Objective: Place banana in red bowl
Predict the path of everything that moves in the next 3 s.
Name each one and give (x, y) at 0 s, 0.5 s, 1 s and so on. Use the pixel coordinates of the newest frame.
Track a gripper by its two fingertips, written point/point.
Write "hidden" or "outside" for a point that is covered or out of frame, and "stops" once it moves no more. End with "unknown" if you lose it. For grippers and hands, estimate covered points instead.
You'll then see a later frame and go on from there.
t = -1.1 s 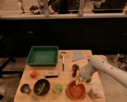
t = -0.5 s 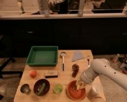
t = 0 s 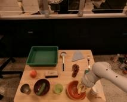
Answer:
yellow banana: (80, 89) (80, 89) (80, 90) (80, 90) (80, 90) (79, 90) (79, 91)
robot's right gripper: (79, 89)/(78, 88) (79, 91)/(78, 90) (79, 91)/(78, 90) (79, 91)/(78, 90) (79, 91)/(78, 90) (83, 94)/(74, 87) (86, 95)/(72, 85)

